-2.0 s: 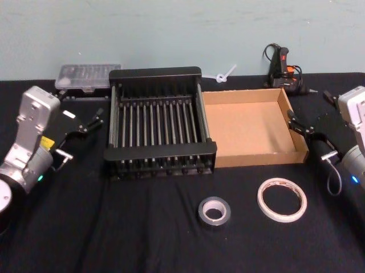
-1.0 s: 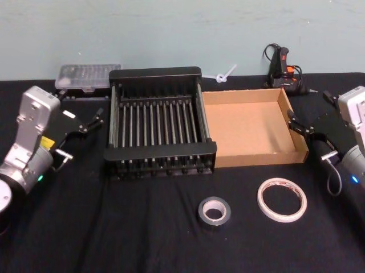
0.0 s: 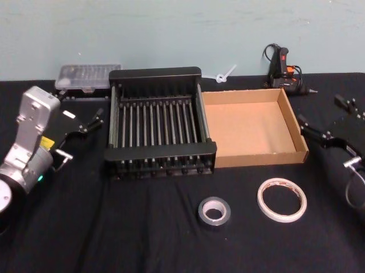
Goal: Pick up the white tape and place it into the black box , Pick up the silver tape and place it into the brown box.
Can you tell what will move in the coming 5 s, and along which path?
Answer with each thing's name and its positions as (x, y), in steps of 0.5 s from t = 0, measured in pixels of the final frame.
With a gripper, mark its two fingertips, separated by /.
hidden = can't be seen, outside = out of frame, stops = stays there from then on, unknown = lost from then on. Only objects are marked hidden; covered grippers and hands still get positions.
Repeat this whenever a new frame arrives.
robot's right gripper: (300, 117)/(334, 100) (293, 156)/(324, 140) (282, 181)/(311, 165) (278, 188)/(306, 173) (275, 193)/(303, 177) (273, 196)/(300, 180) (272, 198)/(299, 182) (273, 197)/(300, 182) (277, 194)/(294, 184) (285, 191)/(289, 188) (286, 190)/(289, 189)

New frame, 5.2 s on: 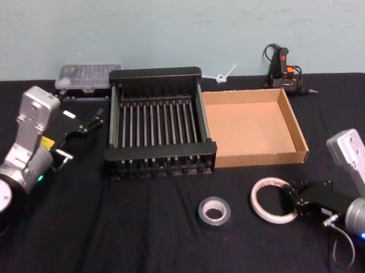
white tape roll: (275, 201) (264, 159) (242, 122) (215, 107) (193, 106) (194, 121) (178, 135) stops
robot's right gripper: (286, 186)/(289, 184) (277, 142)/(281, 140) (254, 103)/(257, 101) (225, 91)/(228, 88) (205, 88)/(208, 86) (205, 89)/(209, 86) (198, 92)/(214, 81) (193, 97)/(220, 78) (204, 96)/(231, 76) (225, 119)/(251, 96) (228, 176)/(251, 150)

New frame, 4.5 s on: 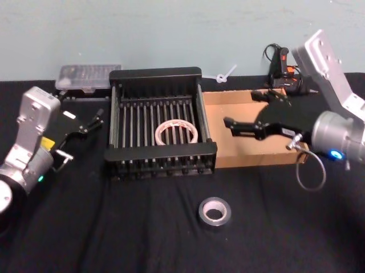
robot's right gripper: (225, 119)/(251, 96) (228, 176)/(251, 150) (217, 201)/(238, 175) (213, 207)/(233, 181) (211, 209)/(231, 183) (210, 209)/(230, 183) (209, 210)/(230, 185) (210, 210)/(230, 185) (210, 209)/(229, 186) (215, 203)/(224, 191) (220, 199)/(223, 195)

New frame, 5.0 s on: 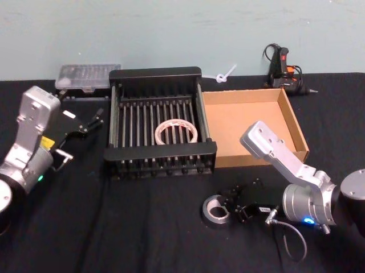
silver tape roll: (218, 212) (221, 203) (228, 187) (248, 147) (260, 126) (262, 124) (263, 130) (262, 138) stops
robot's right gripper: (220, 199)/(223, 195) (220, 198)/(223, 194) (230, 174)/(233, 171) (254, 132)/(258, 129) (266, 113)/(270, 110) (269, 111)/(273, 109) (265, 113)/(274, 108) (258, 116)/(280, 105) (257, 118)/(284, 103) (278, 96)/(312, 81) (287, 111)/(322, 97)

